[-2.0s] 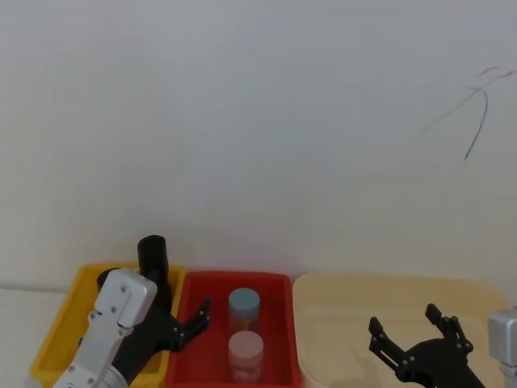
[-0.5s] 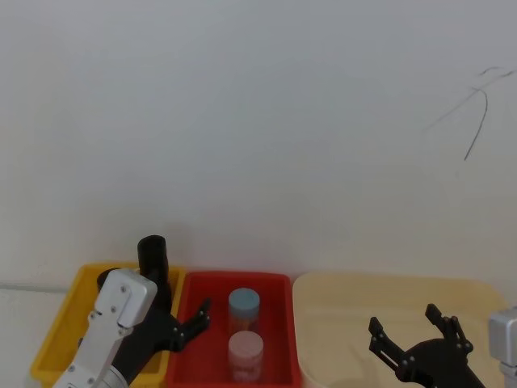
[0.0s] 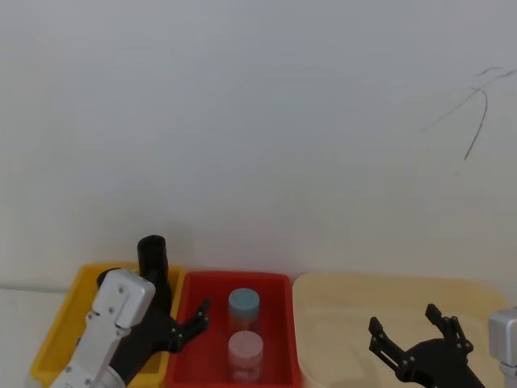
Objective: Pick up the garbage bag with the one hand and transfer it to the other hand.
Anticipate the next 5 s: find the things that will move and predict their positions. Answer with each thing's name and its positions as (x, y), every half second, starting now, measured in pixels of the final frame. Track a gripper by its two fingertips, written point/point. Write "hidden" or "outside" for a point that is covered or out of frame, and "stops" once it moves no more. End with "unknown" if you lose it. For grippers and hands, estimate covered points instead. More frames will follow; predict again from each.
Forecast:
black garbage bag roll: (120, 319) (120, 319) (120, 319) (120, 319) (120, 319) (120, 319) (120, 319) (120, 319) (124, 319) (123, 309) (127, 275)
robot's left gripper: (156, 274)/(205, 303) (134, 285)/(183, 313) (97, 295)/(145, 322) (75, 288)/(123, 311) (72, 288)/(119, 308) (80, 285)/(125, 305) (93, 280)/(138, 299) (105, 286)/(148, 305) (117, 292)/(145, 304) (119, 287)/(141, 297) (122, 245)/(144, 257)
robot's right gripper: (372, 320)/(426, 306) (372, 320)/(426, 306) (372, 320)/(426, 306) (372, 320)/(426, 306) (372, 320)/(426, 306) (372, 320)/(426, 306) (372, 320)/(426, 306) (372, 320)/(426, 306) (372, 320)/(426, 306) (369, 320)/(422, 304) (351, 322)/(401, 294)

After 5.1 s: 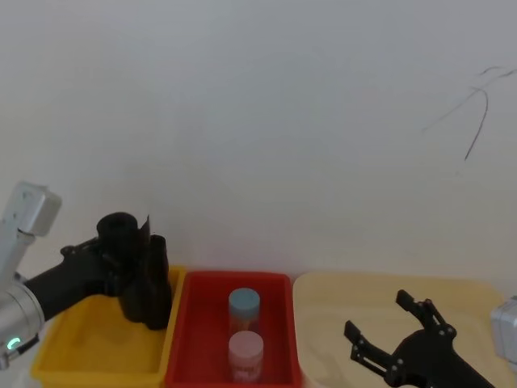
black garbage bag roll: (128, 267) (167, 277) (207, 288) (240, 304) (263, 318) (278, 326) (291, 332) (298, 336) (300, 337) (307, 332) (320, 318)
robot's left gripper: (126, 238)/(147, 251) (159, 234)/(178, 248) (209, 252)/(226, 268) (246, 270)/(260, 291) (270, 284)/(282, 307) (286, 292)/(298, 317) (301, 299)/(313, 323) (307, 306)/(320, 330) (309, 309)/(321, 333) (305, 303)/(327, 344) (282, 290)/(308, 334)
robot's right gripper: (345, 325)/(395, 294) (315, 351)/(357, 302) (291, 385)/(324, 324) (290, 385)/(322, 330) (288, 377)/(322, 331) outside/(308, 344) outside/(295, 347) (265, 382)/(298, 339) (271, 370)/(294, 342) (277, 357)/(297, 335) (292, 331)/(313, 312)

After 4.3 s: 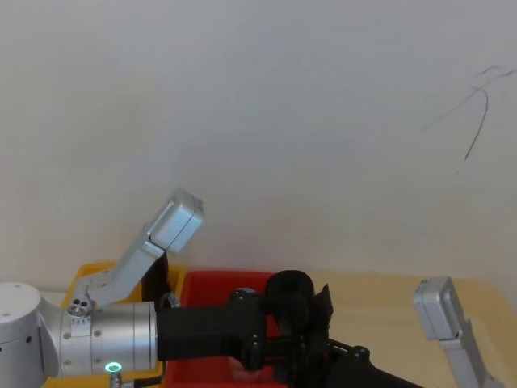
black garbage bag roll: (301, 338) (315, 324) (328, 310) (342, 296) (360, 280) (376, 268) (362, 315) (348, 348) stops
robot's left gripper: (308, 306)/(325, 339) (295, 298)/(320, 344) (257, 274)/(286, 312) (212, 247)/(247, 275) (163, 236)/(203, 254) (144, 247)/(185, 262) (153, 259)/(193, 276) (156, 263)/(196, 280) stops
robot's right gripper: (274, 365)/(294, 342) (284, 342)/(305, 320) (301, 319)/(322, 301) (313, 308)/(336, 294) (337, 287)/(362, 277) (352, 277)/(378, 269) (357, 287)/(385, 278) (351, 294)/(394, 281) (338, 296)/(381, 280) (294, 310)/(332, 286) (261, 329)/(297, 299)

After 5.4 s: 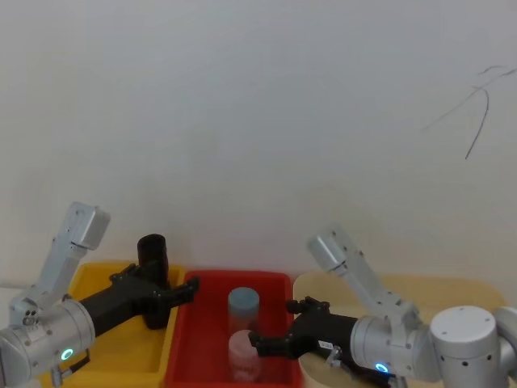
clear jar with pink lid: (246, 356) (246, 356) (246, 356) (246, 356) (246, 356) (246, 356) (246, 352) (246, 346) (265, 300) (308, 258) (347, 266)
robot's right gripper: (250, 337)/(284, 305) (235, 351)/(267, 315) (227, 356)/(258, 318) (223, 359)/(253, 322) (228, 361)/(257, 323) (229, 362)/(256, 325) (233, 357)/(252, 331) (232, 344)/(252, 319) (252, 292)/(276, 273) (300, 244)/(326, 230) (339, 255)/(366, 241)

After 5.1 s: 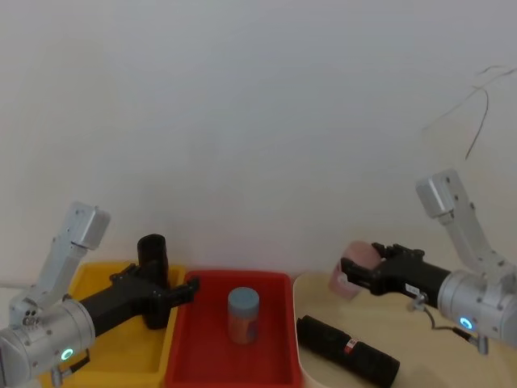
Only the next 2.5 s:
clear jar with pink lid: (355, 270) (362, 290) (370, 310) (376, 331) (372, 332) (372, 337)
robot's left gripper: (158, 265)/(197, 282) (158, 265)/(197, 282) (158, 265)/(197, 282) (162, 266)/(201, 283) (181, 269)/(219, 287) (191, 270)/(229, 289)
robot's right gripper: (343, 262)/(370, 248) (359, 291)/(386, 277) (361, 306)/(400, 285) (359, 299)/(400, 279) (345, 285)/(390, 266) (338, 282)/(386, 265)

